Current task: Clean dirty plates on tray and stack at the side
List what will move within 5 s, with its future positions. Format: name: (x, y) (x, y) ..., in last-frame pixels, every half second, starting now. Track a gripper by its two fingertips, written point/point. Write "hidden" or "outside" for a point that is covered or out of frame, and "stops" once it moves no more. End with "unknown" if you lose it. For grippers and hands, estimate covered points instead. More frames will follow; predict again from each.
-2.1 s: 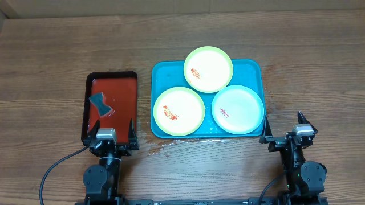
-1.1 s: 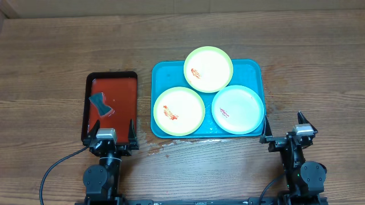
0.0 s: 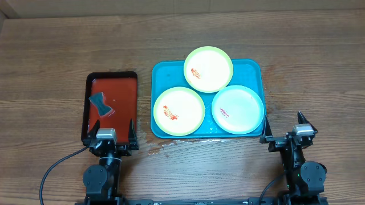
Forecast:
robot's left gripper: (100, 121)/(130, 120) (100, 121)/(130, 120) (100, 121)/(130, 120) (100, 121)/(130, 120) (100, 121)/(130, 120) (100, 121)/(130, 120) (100, 121)/(130, 120) (100, 121)/(130, 120) (100, 121)/(130, 120) (99, 116)/(130, 116) (95, 104)/(131, 110)

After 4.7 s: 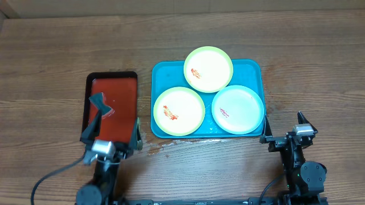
dark green and red sponge: (101, 104) (101, 104) (101, 104) (101, 104) (101, 105) (103, 105) (105, 104) (104, 103) (104, 103) (105, 102) (106, 95)
robot's left gripper: (101, 110)/(136, 117) (96, 83)/(132, 90) (95, 88)/(124, 80) (93, 109)/(114, 91) (95, 114)/(111, 98) (106, 108)/(107, 107) (108, 111)/(109, 110) (94, 110)/(114, 93) (98, 106)/(110, 96) (108, 107)/(109, 106) (103, 95)/(103, 95)

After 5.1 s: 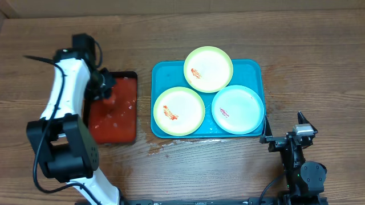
dark green and red sponge: (107, 93) (115, 94) (189, 101) (186, 110) stops
robot's left gripper: (108, 95)/(108, 95) (120, 95)/(120, 95) (191, 101)/(191, 101) (174, 117)/(192, 118) (143, 77)/(171, 71) (134, 81)/(161, 72) (134, 81)/(161, 72) (134, 80)/(161, 72) (134, 81)/(161, 72) (148, 88)/(170, 83) (166, 98)/(183, 96)
robot's right gripper: (266, 116)/(298, 112) (266, 116)/(298, 112) (266, 116)/(298, 112) (266, 116)/(298, 112) (268, 113)/(301, 109) (258, 115)/(290, 100) (222, 81)/(237, 78) (200, 97)/(211, 91) (199, 103)/(207, 96) (198, 99)/(204, 95) (201, 99)/(203, 98)

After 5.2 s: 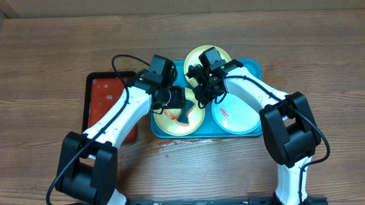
dark green and red sponge: (185, 112) (185, 113) (181, 112) (175, 111) (170, 109) (166, 107) (165, 108) (171, 103) (171, 104) (163, 100) (136, 86)
yellow plate: (179, 111) (179, 111) (179, 111) (179, 111) (179, 111) (178, 111) (178, 111) (177, 110) (176, 110) (177, 110) (181, 97)
robot's left gripper: (169, 102)/(185, 101) (177, 105)/(192, 105) (180, 108)/(190, 108) (184, 110)/(186, 110) (166, 107)/(166, 107) (174, 101)/(174, 101) (159, 107)/(159, 107) (166, 90)/(166, 90) (177, 109)/(177, 109) (154, 101)/(154, 101) (123, 66)/(123, 66)
robot's right gripper: (200, 99)/(203, 97) (201, 100)/(202, 99) (201, 99)/(201, 99) (201, 99)/(201, 99) (200, 99)/(201, 99) (200, 99)/(201, 99) (200, 99)/(201, 98) (199, 99)/(200, 98) (199, 99)/(200, 99) (200, 99)/(200, 99) (202, 88)/(202, 88)

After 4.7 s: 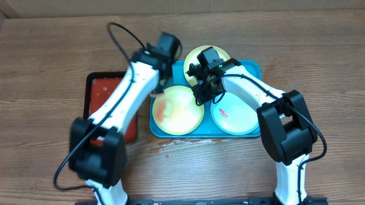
dark green and red sponge: (159, 87) (116, 86) (101, 85) stops
yellow plate: (178, 110) (183, 85) (185, 74) (183, 78) (191, 74) (251, 62) (301, 71) (298, 73) stops
robot's left gripper: (153, 80)/(154, 80) (99, 76)/(99, 76) (96, 80)/(97, 80) (96, 80)/(97, 80) (97, 80)/(97, 80) (97, 80)/(97, 80) (97, 80)/(97, 80) (97, 80)/(97, 80) (98, 79)/(98, 78) stops
robot's right gripper: (201, 98)/(201, 98) (202, 69)/(202, 69) (192, 59)/(192, 59) (189, 63)/(189, 63) (200, 58)/(200, 58) (292, 53)/(292, 53) (323, 83)/(323, 83) (319, 84)/(324, 89) (259, 42)/(276, 40) (221, 59)/(234, 48) (222, 56)/(231, 47)

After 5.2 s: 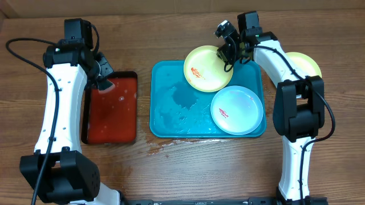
dark green and red sponge: (103, 83) (103, 83) (107, 81) (128, 76) (148, 77) (177, 82) (186, 87) (180, 85) (179, 78) (180, 82) (169, 72)
yellow plate: (208, 69) (203, 69) (198, 76) (186, 90) (187, 90) (186, 88) (186, 87) (184, 86) stops
robot's left gripper: (99, 77)/(100, 77) (99, 76)/(100, 76) (102, 75)/(102, 75) (128, 69)/(128, 69) (145, 69)/(145, 69) (183, 76)/(183, 76) (185, 82)/(185, 82) (167, 84)/(168, 84) (185, 78)/(185, 78) (179, 78)/(179, 78) (156, 73)/(157, 73)
robot's right gripper: (220, 55)/(230, 47) (222, 54)/(222, 54) (219, 65)/(219, 65) (211, 81)/(212, 81) (212, 85)/(215, 85) (211, 85)/(211, 85) stops

